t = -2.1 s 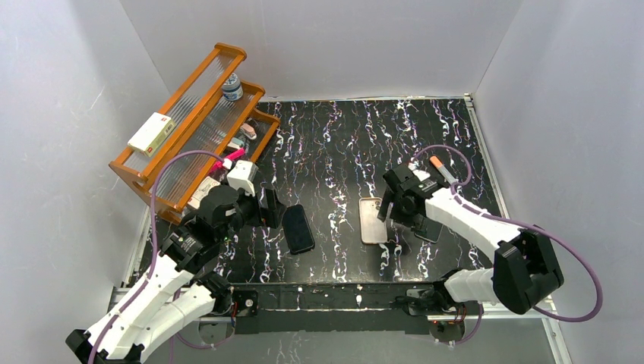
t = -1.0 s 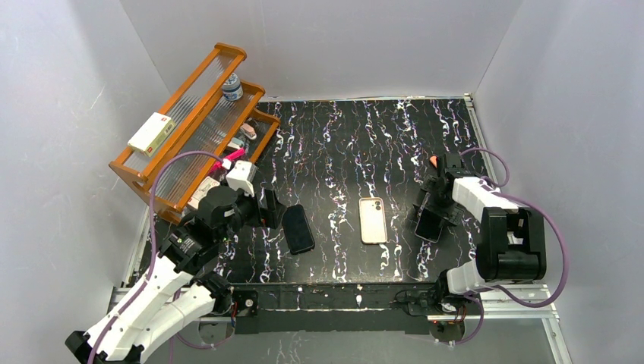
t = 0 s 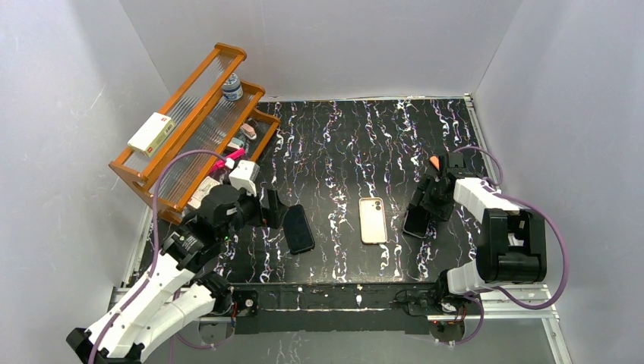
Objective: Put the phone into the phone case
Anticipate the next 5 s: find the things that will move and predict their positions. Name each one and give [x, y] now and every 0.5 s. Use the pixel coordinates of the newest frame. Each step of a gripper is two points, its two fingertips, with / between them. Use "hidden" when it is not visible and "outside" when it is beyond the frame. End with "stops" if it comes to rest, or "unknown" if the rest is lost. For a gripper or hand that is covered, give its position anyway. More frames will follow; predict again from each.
dark phone with purple edge: [418, 218] [398, 218] [374, 213] [367, 208] [374, 215] [374, 221] stops
robot's left gripper: [257, 199]/[287, 206] [268, 203]/[296, 208] [277, 207]/[304, 211] [279, 207]/[306, 210] [279, 205]/[306, 208] [280, 206]/[307, 209] [287, 210]/[312, 211] [320, 211]/[337, 210] [346, 212]/[356, 211] [357, 219]/[361, 218] [361, 223]/[364, 222]
robot's right gripper: [409, 209]/[428, 218] [392, 214]/[412, 222] [364, 210]/[383, 214] [355, 206]/[374, 208] [363, 213]/[383, 215] [364, 218]/[385, 220] [363, 213]/[386, 214] [379, 211]/[392, 216] [381, 216]/[390, 221] [376, 217]/[385, 223] [376, 215]/[382, 220]

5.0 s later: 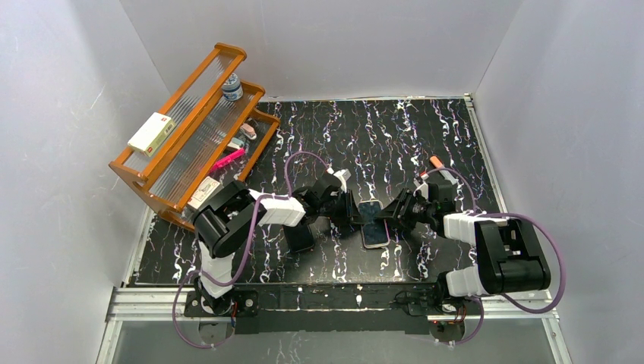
dark phone with purple edge: [373, 223] [373, 223] [371, 215] [369, 203] [370, 189] [372, 183] [372, 187] [371, 189] [372, 184] [371, 190] [366, 201]
beige phone case: [373, 224] [373, 224] [371, 216] [369, 204] [370, 189] [372, 184] [372, 187] [371, 189] [372, 184] [371, 191] [366, 202]
robot's left gripper: [361, 223]/[363, 222] [359, 227]/[361, 227] [356, 232]/[361, 232] [334, 194]/[356, 191] [344, 199]/[356, 192] [360, 192]/[364, 186] [367, 199]/[368, 197] [360, 204]/[365, 202] [359, 201]/[360, 201] [351, 206]/[357, 203] [346, 186]/[355, 179]
robot's right gripper: [375, 214]/[381, 220] [372, 215]/[375, 219] [372, 218]/[374, 219] [371, 202]/[372, 204] [374, 187]/[374, 188] [377, 181]/[376, 182] [376, 184]/[376, 186] [375, 188]/[375, 189] [377, 183]/[376, 184] [375, 188]/[375, 189] [369, 199]/[369, 200]

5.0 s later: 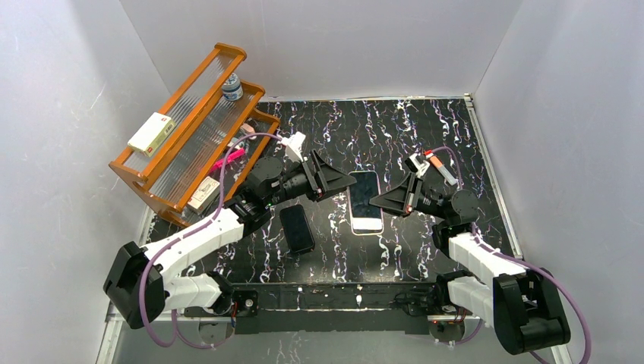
dark phone with purple edge: [365, 202] [362, 205] [361, 204] [361, 198] [358, 203] [355, 212] [353, 217] [354, 218] [353, 218] [351, 221] [349, 222]
beige phone case: [365, 203] [362, 205] [361, 204] [361, 198] [358, 203] [355, 212] [353, 217] [354, 218] [353, 218] [351, 221] [349, 222]
robot's left gripper: [346, 186]/[355, 179] [349, 181]/[351, 180] [345, 185]/[351, 183] [349, 192]/[354, 189] [352, 193]/[353, 193] [349, 205]/[350, 206] [347, 208]/[348, 209] [346, 208]/[347, 208] [335, 200]/[344, 202] [339, 195]/[348, 196] [342, 194]/[343, 194]

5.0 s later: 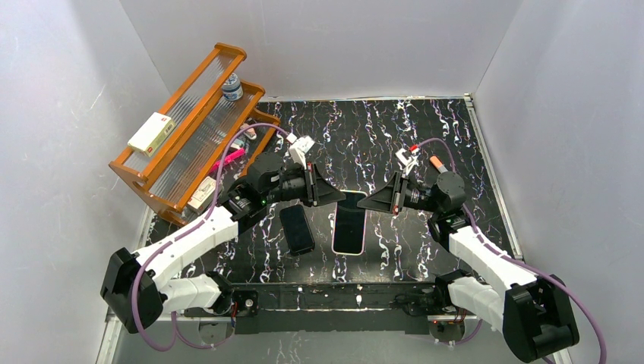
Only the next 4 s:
robot's left gripper: [342, 194]/[344, 194] [327, 196]/[343, 198] [327, 208]/[340, 209] [336, 209]/[338, 209] [310, 211]/[333, 215] [303, 212]/[327, 218] [300, 207]/[324, 212] [290, 182]/[318, 186] [267, 168]/[297, 171]
robot's right gripper: [357, 203]/[357, 203] [356, 203]/[356, 203] [355, 200]/[355, 200] [355, 198]/[355, 198] [353, 207]/[354, 207] [350, 210]/[353, 211] [350, 200]/[367, 206] [364, 178]/[384, 182] [379, 168]/[400, 173]

